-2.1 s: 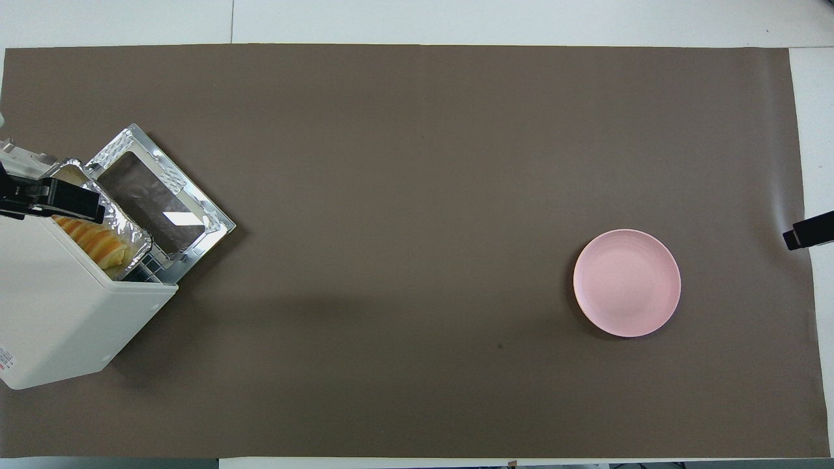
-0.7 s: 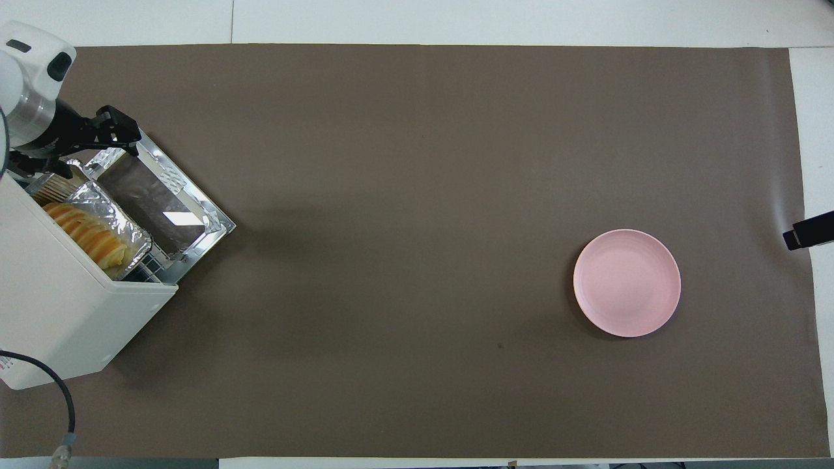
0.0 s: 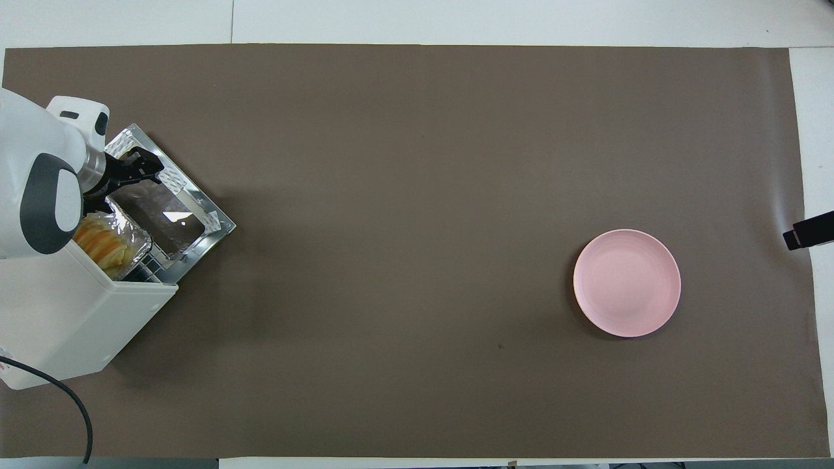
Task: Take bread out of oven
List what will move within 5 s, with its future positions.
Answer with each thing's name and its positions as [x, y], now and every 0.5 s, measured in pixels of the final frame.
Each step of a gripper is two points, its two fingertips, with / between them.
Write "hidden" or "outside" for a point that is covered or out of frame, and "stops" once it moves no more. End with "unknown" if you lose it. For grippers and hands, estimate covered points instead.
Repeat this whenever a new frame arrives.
aluminium foil tray: [89, 223] [101, 217] [202, 184] [332, 194] [348, 205] stops
golden ridged bread loaf: [86, 234] [98, 225] [203, 184] [324, 192] [340, 203] stops
robot's left gripper: [155, 182]/[116, 207] [140, 197]/[138, 198] [250, 157]/[249, 158] [369, 201]/[368, 201] [382, 200]/[372, 199] [227, 154]/[168, 166] [98, 223]/[32, 233] [103, 240]/[30, 239] stops
robot's right gripper: outside/[792, 240] outside/[792, 240] outside/[792, 240] outside/[792, 240] outside/[792, 240] outside/[798, 241] outside/[809, 242] [766, 214]/[697, 221] [633, 208]/[572, 207] [525, 210]/[470, 202] [454, 191]/[407, 177]

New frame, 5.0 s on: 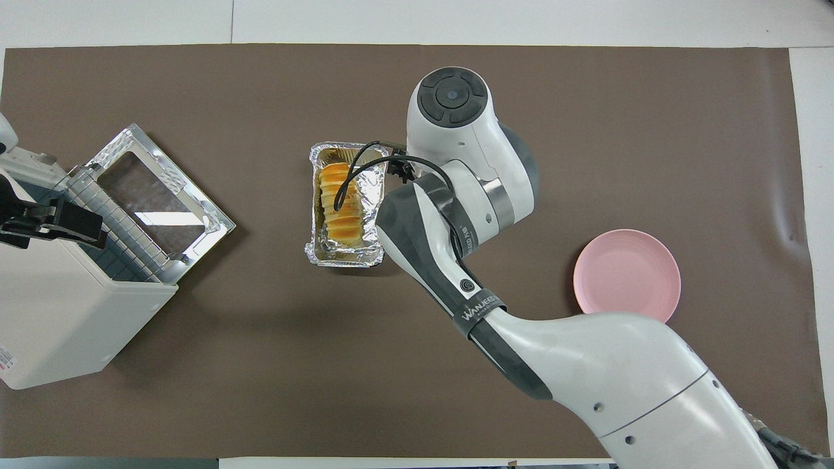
aluminium foil tray: [348, 205] [348, 205] [348, 205] [350, 204] [371, 195] [424, 168] [516, 130] [570, 118] [586, 124] stops
golden ridged bread loaf: [340, 203] [340, 203] [340, 203] [343, 203] [363, 196] [415, 170] [507, 137] [558, 124] [573, 128] stops
robot's right gripper: [456, 192]/[409, 179] [412, 208]/[366, 199] [411, 209]/[367, 204] [398, 213]/[382, 211] [396, 209]/[395, 209] [459, 170]/[458, 170] [556, 134]/[555, 134] [604, 119]/[603, 119] [615, 124]/[614, 124] [635, 136]/[606, 141] [649, 127]/[601, 139]

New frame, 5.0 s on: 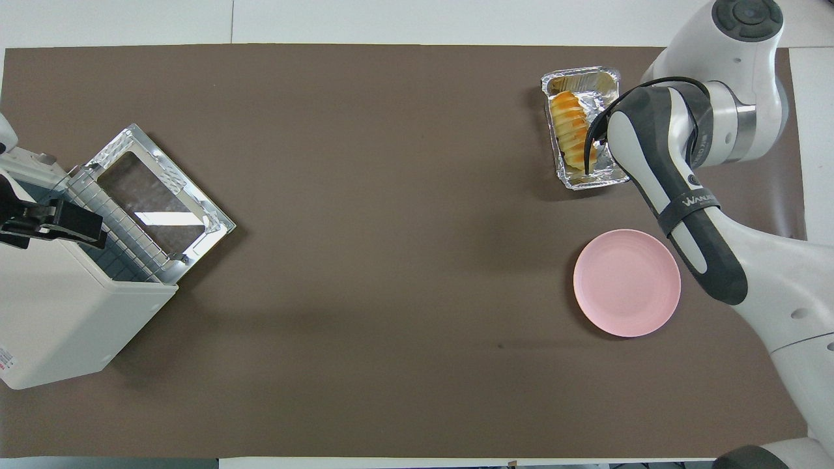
golden ridged bread loaf: [572, 130] [572, 130] [572, 130] [574, 130] [576, 129] [581, 129] [597, 129] [631, 156] [634, 229] [623, 253] [613, 278]
robot's right gripper: [650, 127]/[603, 139] [610, 115]/[564, 133] [607, 114]/[562, 134] [604, 111]/[561, 128] [596, 116]/[563, 130] [584, 123]/[577, 126] [601, 124]/[596, 126] [633, 154]/[629, 156] [635, 228]/[630, 229] [624, 278]/[620, 279] [632, 276]/[613, 280]

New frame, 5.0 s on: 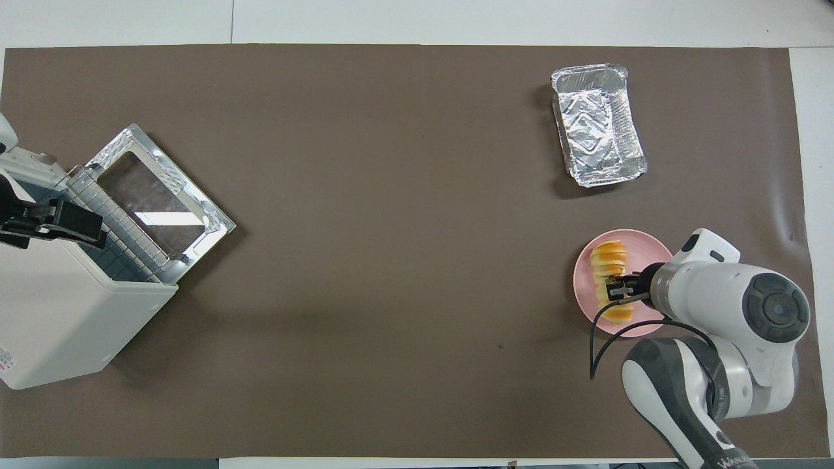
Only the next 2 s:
robot's right gripper: [634, 276]/[611, 281] [669, 253]/[618, 263] [764, 226]/[699, 236] outside/[770, 255] [826, 228]/[757, 241]

